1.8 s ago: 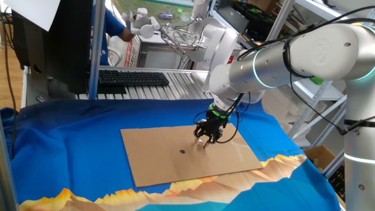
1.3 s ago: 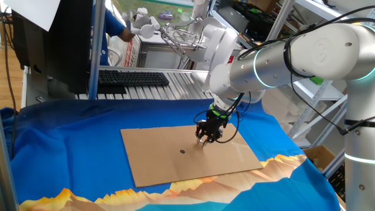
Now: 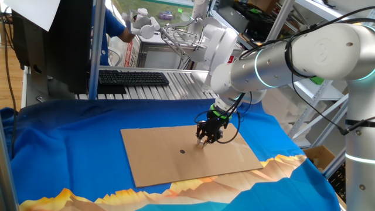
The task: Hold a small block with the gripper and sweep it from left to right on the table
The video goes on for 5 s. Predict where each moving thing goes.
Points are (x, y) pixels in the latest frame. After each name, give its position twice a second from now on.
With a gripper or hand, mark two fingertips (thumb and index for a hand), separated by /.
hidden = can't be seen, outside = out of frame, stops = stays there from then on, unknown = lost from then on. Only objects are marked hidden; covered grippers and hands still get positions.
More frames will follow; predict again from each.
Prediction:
human hand on the right: (134, 25)/(136, 18) (134, 25)/(136, 18) (134, 25)/(136, 18) (135, 25)/(137, 19) (142, 28)/(144, 22) (148, 31)/(151, 25) (154, 33)/(157, 28) stops

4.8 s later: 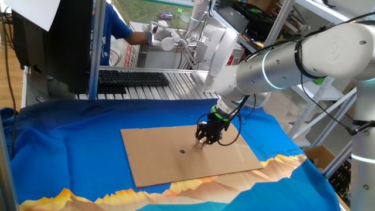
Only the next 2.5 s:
small wooden block: (199, 145) (194, 146) (190, 146) stops
black robot gripper: (196, 145)/(202, 147) (191, 146)/(197, 149) (187, 145)/(193, 148) (185, 144)/(193, 148) (184, 134)/(202, 142) (193, 130)/(208, 137)
human hand on the right: (152, 33)/(156, 28) (148, 32)/(152, 27) (146, 32)/(149, 26) (145, 30)/(148, 25) (146, 24)/(149, 18) (152, 19)/(156, 12)

